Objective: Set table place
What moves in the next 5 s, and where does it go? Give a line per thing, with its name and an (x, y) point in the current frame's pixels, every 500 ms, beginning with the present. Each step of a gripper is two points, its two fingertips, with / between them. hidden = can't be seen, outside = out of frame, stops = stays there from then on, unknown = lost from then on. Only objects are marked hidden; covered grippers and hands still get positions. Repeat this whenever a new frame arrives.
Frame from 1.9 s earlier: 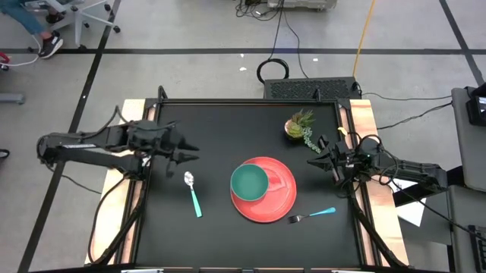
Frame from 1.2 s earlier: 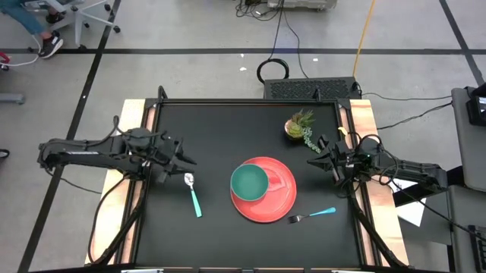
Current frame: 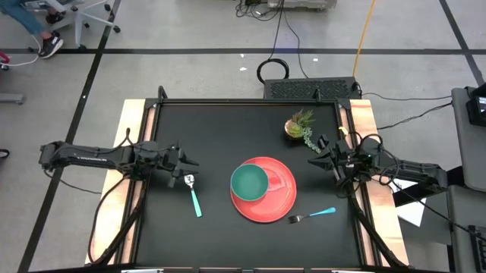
right gripper: (308, 160)/(308, 162) (310, 159)/(311, 160) (308, 155)/(309, 157) (299, 149)/(300, 154) (294, 147)/(295, 154) (283, 148)/(285, 155) (274, 148)/(275, 156) (265, 151)/(267, 158) (259, 153)/(260, 161) stops

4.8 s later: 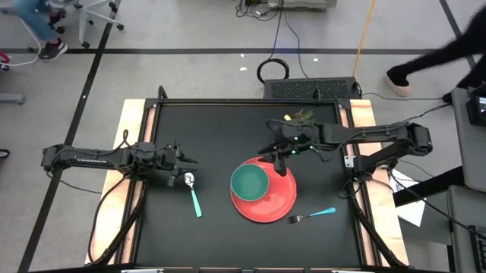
right gripper: (257, 153)/(258, 160) (256, 153)/(257, 161) (255, 154)/(256, 161) (253, 154)/(256, 162) (253, 156)/(255, 163) (254, 158)/(256, 165) (257, 160)/(258, 168) (260, 163)/(260, 171) stops

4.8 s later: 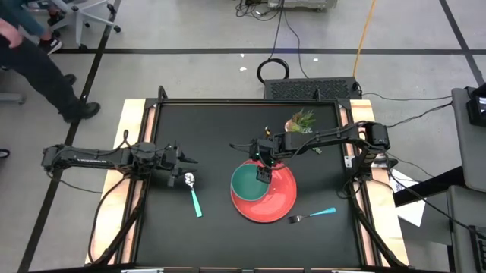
green cup: (249, 182) (250, 182) (251, 181) (255, 181) (257, 185) (260, 188) (263, 189) stops
right gripper: (261, 165)/(260, 171) (260, 166)/(260, 169) (261, 165)/(260, 168) (264, 165)/(263, 168) (265, 168)/(264, 171) (267, 170)/(266, 173) (269, 171)/(269, 174) (270, 171)/(269, 174) (270, 170)/(269, 173) stops

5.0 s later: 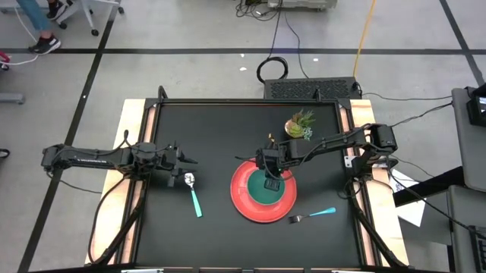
right gripper: (271, 167)/(270, 174) (266, 163)/(268, 171) (265, 158)/(267, 166) (265, 154)/(268, 162) (266, 154)/(269, 162) (270, 164)/(273, 172) (272, 170)/(276, 178) (279, 169)/(284, 177) (286, 168)/(291, 176) (287, 171)/(292, 179) (291, 181)/(296, 188)

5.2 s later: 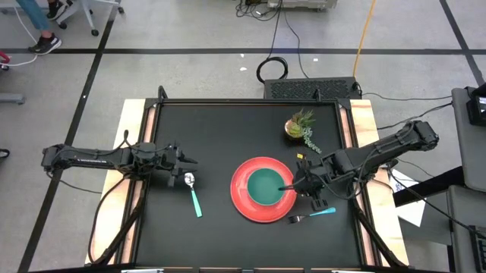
right gripper: (294, 187)/(299, 194) (299, 186)/(305, 193) (301, 192)/(306, 200) (302, 195)/(308, 202) (306, 204)/(312, 211) (304, 207)/(310, 214) (302, 208)/(308, 215) (300, 208)/(306, 215) (299, 208)/(305, 216) stops

